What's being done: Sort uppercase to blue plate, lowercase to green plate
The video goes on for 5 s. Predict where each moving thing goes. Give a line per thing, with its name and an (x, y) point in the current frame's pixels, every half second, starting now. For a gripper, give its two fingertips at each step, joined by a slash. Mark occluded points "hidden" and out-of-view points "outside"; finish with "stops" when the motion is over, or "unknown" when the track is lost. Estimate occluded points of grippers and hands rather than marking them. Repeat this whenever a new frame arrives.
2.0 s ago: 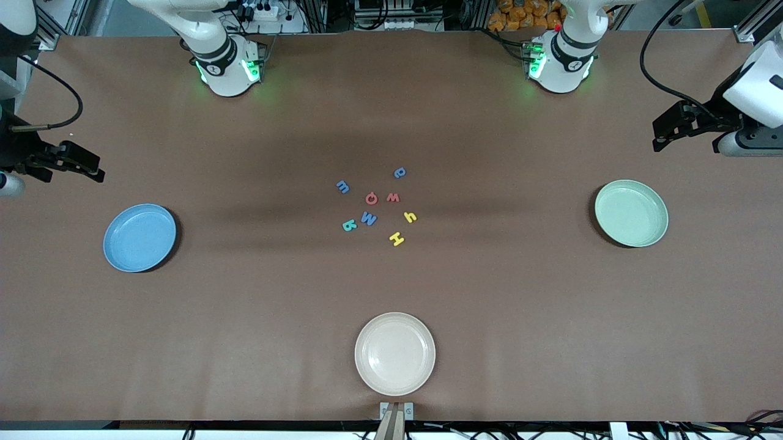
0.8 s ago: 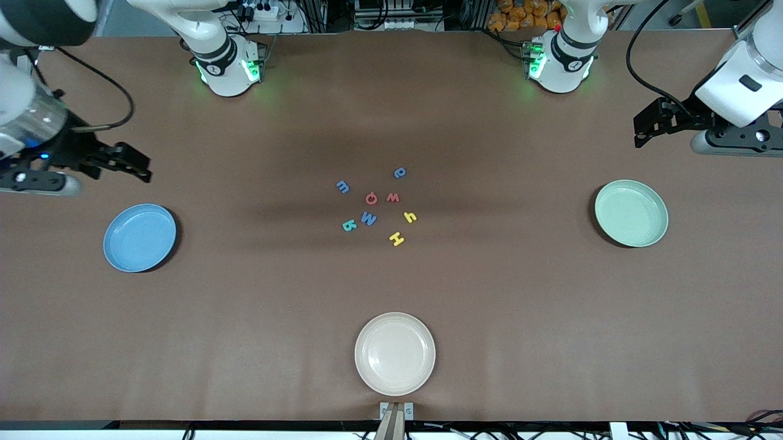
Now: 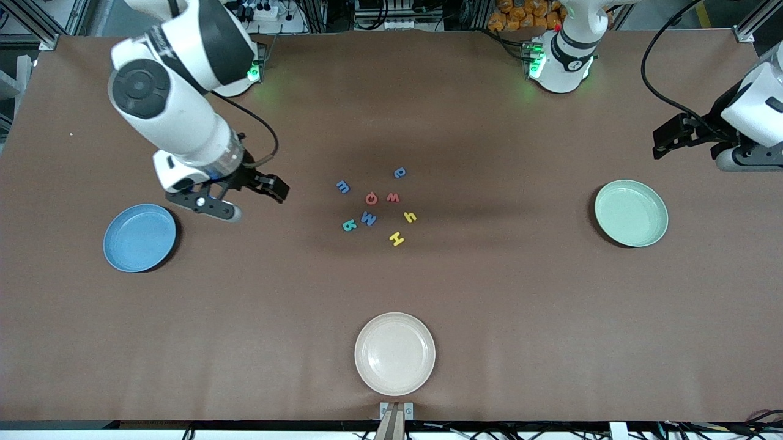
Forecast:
robot's right gripper: (242, 187)/(280, 198) (287, 202)/(321, 216) (334, 205)/(366, 218) (346, 210)/(375, 223) (349, 215)/(376, 229) (353, 217)/(379, 232) (356, 214)/(382, 229) (360, 214)/(382, 227) (364, 217)/(380, 226) stops

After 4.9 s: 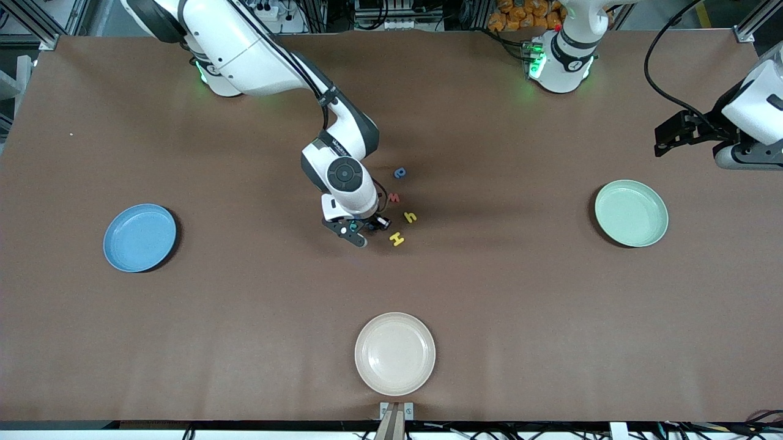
robot's left gripper: (658, 153)/(711, 154) (648, 153)/(700, 154) (606, 151)/(657, 150) (545, 165)/(593, 161) (473, 191)/(515, 183) (422, 202)/(458, 191) (408, 214)/(440, 202) (402, 215)/(432, 202) (401, 217)/(430, 205) (397, 219)/(425, 207) (399, 219)/(423, 208)
robot's right gripper: (366, 219)/(377, 225) (354, 221)/(365, 227) (323, 230)/(336, 236) (265, 250)/(280, 252) (211, 261)/(226, 260) (158, 259)/(173, 256) (123, 250)/(138, 246) (127, 241)/(141, 237) (134, 237)/(150, 233) (129, 239)/(153, 233) (128, 236)/(153, 231)

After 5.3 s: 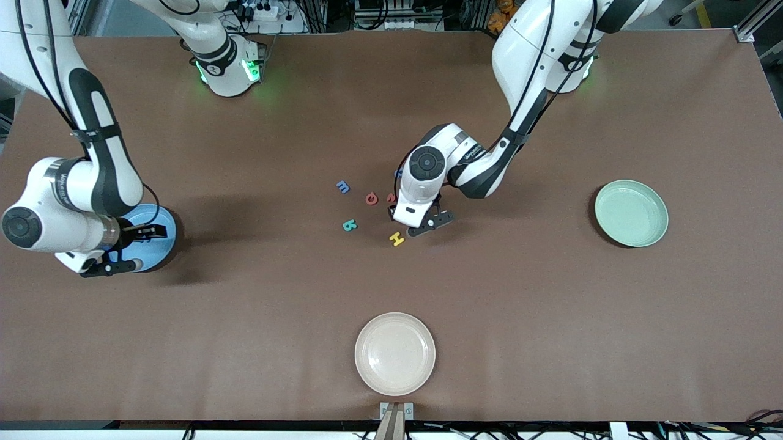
robot's left gripper: (399, 217)/(422, 208) (404, 220)/(423, 211) (404, 219)/(421, 212) (409, 218)/(417, 215) (421, 225)/(429, 221) (494, 220)/(505, 217) (576, 223)/(587, 222) (618, 216)/(629, 216) (648, 216)/(658, 217) (638, 217)/(648, 218) (630, 220)/(639, 220)
robot's right gripper: (140, 237)/(165, 234) (177, 235)/(202, 235) (212, 230)/(237, 232) (255, 220)/(279, 226) (301, 213)/(322, 222) (334, 197)/(354, 208) (363, 182)/(382, 194) (362, 189)/(381, 200) (362, 192)/(380, 202) (364, 193)/(380, 202) (368, 196)/(378, 201)

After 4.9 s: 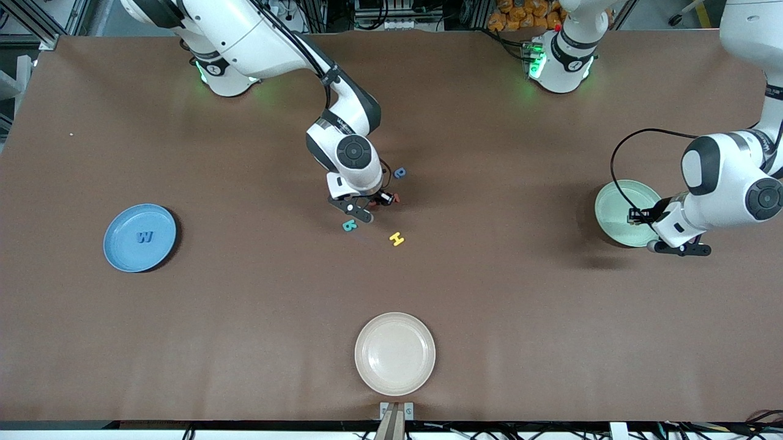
red letter Q: (371, 200) (371, 203) hidden hidden hidden hidden hidden hidden hidden (163, 240) (164, 240)
robot's left gripper: (630, 220)/(639, 221) (625, 222)/(650, 223) (623, 223)/(660, 226) (585, 220)/(625, 219) (516, 200)/(557, 197) (466, 188)/(506, 183) (439, 186)/(478, 180) (417, 184)/(455, 183) (400, 179)/(435, 183) (377, 172)/(411, 177) (359, 175)/(392, 175)
robot's right gripper: (367, 195)/(378, 201) (366, 197)/(377, 202) (349, 209)/(360, 214) (295, 234)/(307, 237) (233, 255)/(246, 255) (172, 262)/(185, 259) (133, 250)/(147, 246) (157, 233)/(169, 230) (157, 237)/(169, 233) (154, 239)/(170, 233) (146, 239)/(172, 230)

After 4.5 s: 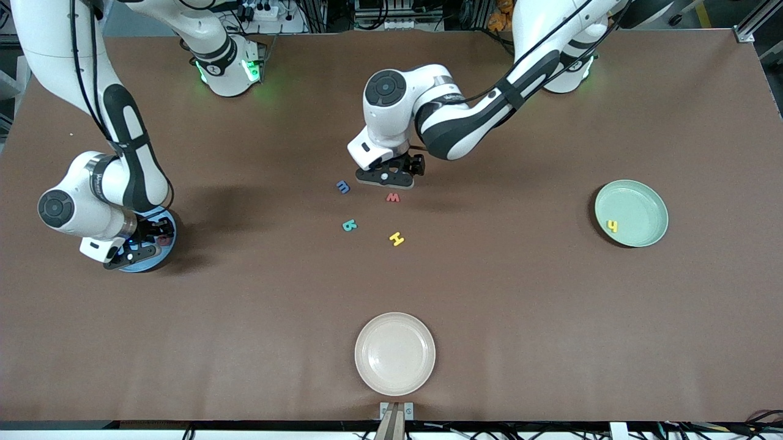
robot's left gripper: (377, 172)/(410, 177) (358, 175)/(390, 175) (333, 184)/(364, 179) (327, 190)/(354, 182) (334, 193)/(354, 185) (334, 190)/(351, 183) (337, 188)/(345, 184) (351, 197)/(360, 192) (449, 215)/(461, 212) (574, 230)/(587, 230) (616, 221)/(629, 221)
robot's right gripper: (153, 239)/(170, 233) (146, 239)/(171, 230) (147, 235)/(174, 228) (177, 234)/(203, 231) (210, 234)/(236, 234) (222, 232)/(247, 233) (233, 229)/(258, 230) (235, 228)/(261, 230) (270, 221)/(295, 226) (320, 209)/(343, 219) (359, 201)/(380, 215)

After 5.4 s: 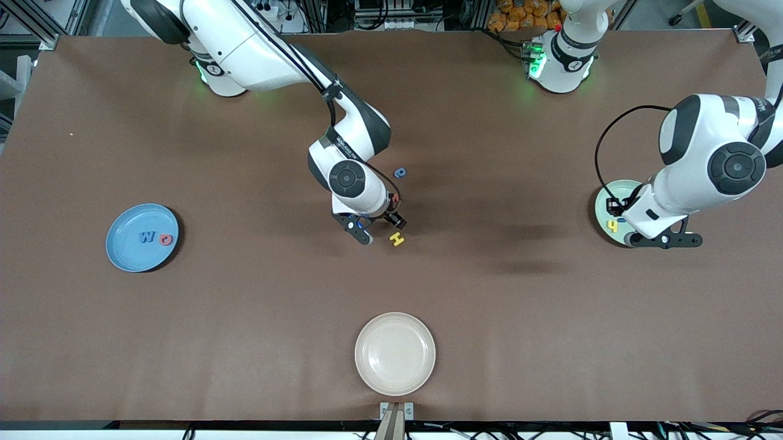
robot's left gripper: (616, 213)/(628, 213) (621, 210)/(632, 210) (631, 204)/(642, 204) (631, 202)/(641, 202) (630, 201)/(640, 201) (626, 201)/(636, 201) (614, 210)/(646, 211) (624, 218)/(664, 221) (626, 219)/(669, 223) (621, 214)/(666, 220) (618, 205)/(665, 212)
robot's right gripper: (379, 204)/(398, 221) (379, 213)/(396, 232) (389, 216)/(405, 235) (391, 220)/(406, 238) (393, 220)/(407, 237) (397, 225)/(404, 234) (397, 226)/(403, 233) stops

